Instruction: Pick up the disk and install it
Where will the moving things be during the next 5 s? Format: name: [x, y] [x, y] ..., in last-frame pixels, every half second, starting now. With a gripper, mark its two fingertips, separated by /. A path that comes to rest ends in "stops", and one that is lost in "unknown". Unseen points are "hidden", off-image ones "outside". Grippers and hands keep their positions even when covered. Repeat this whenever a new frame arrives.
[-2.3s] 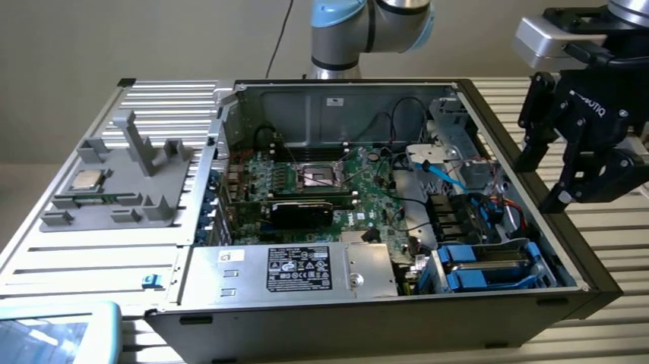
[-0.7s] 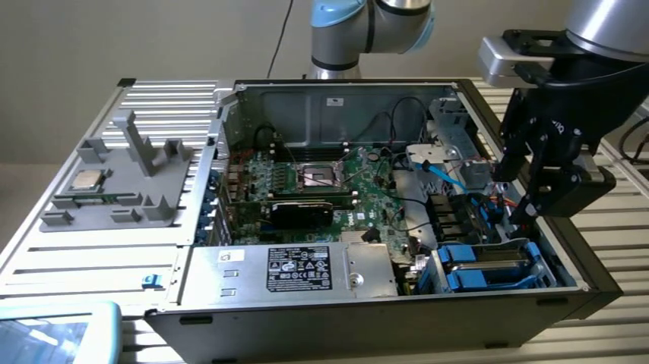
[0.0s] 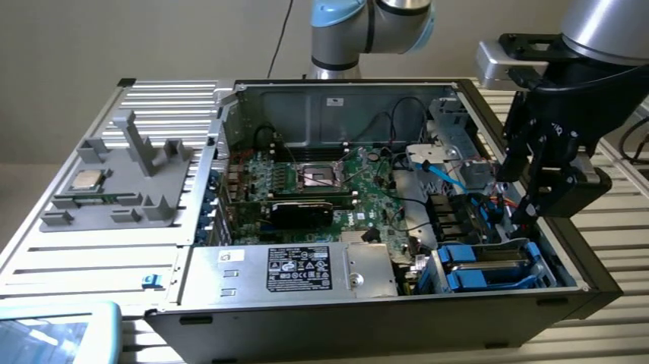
gripper: [507, 179]/[523, 217] [507, 181]/[522, 219] [505, 184]/[520, 222] [505, 184]/[518, 222] [500, 188]/[511, 225] [496, 190]/[506, 227] [496, 196]/[501, 223] [496, 201]/[499, 218] [495, 200]/[497, 217] [495, 198]/[497, 214] [492, 193]/[495, 209]

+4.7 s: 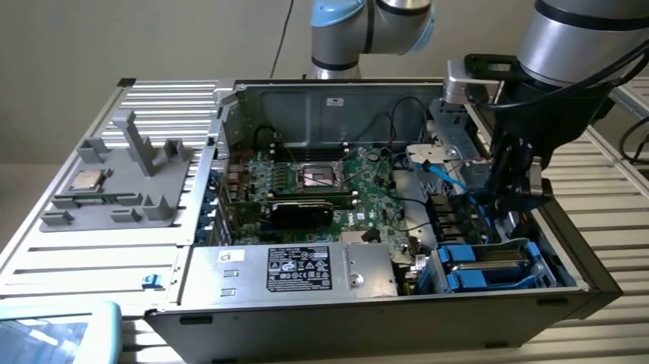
gripper: [493, 196]/[496, 212] [491, 193]/[494, 209] [490, 196]/[493, 212] [488, 196]/[492, 211] [490, 200]/[494, 215] [492, 202]/[496, 217] [491, 204]/[496, 219] stops

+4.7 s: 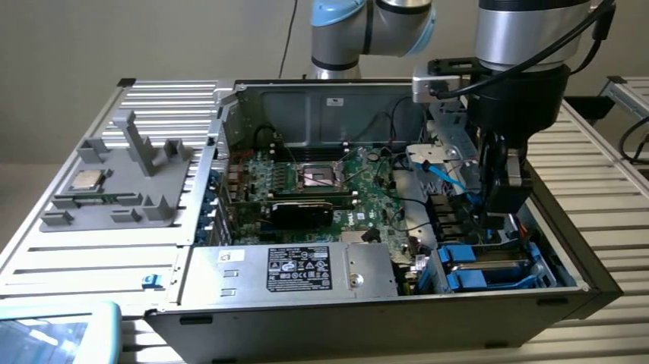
gripper: [489, 208]/[492, 223] [489, 208]/[492, 223] [489, 205]/[493, 225] [493, 201]/[498, 221] [502, 189]/[508, 209] [512, 176]/[518, 195] [524, 171]/[532, 191] [527, 172]/[535, 194] stops

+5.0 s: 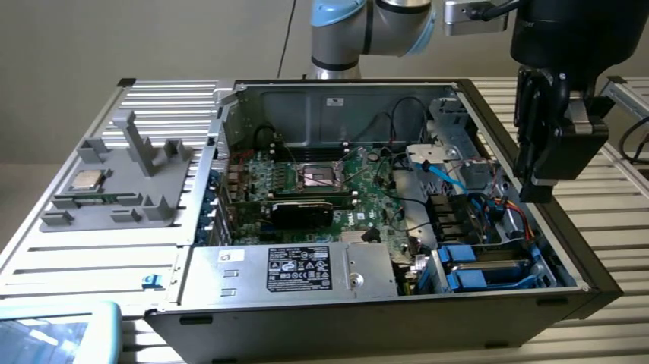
gripper: [527, 174]/[535, 196] [528, 177]/[536, 200] [528, 180]/[536, 205] [520, 177]/[528, 202] [517, 176]/[528, 200] [513, 175]/[527, 200] [508, 175]/[524, 199] [501, 176]/[520, 200] [499, 187]/[517, 213] [499, 193]/[517, 220] [502, 195]/[520, 223]

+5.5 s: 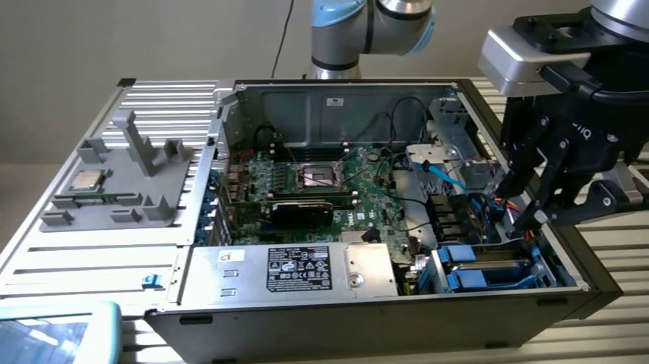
gripper: [509, 194]/[528, 222] [519, 193]/[538, 221] [522, 196]/[540, 226] [523, 209]/[541, 240] [520, 212]/[538, 243] [517, 212]/[538, 242] [516, 210]/[537, 241] [517, 220]/[538, 252] [519, 225]/[540, 256] stops

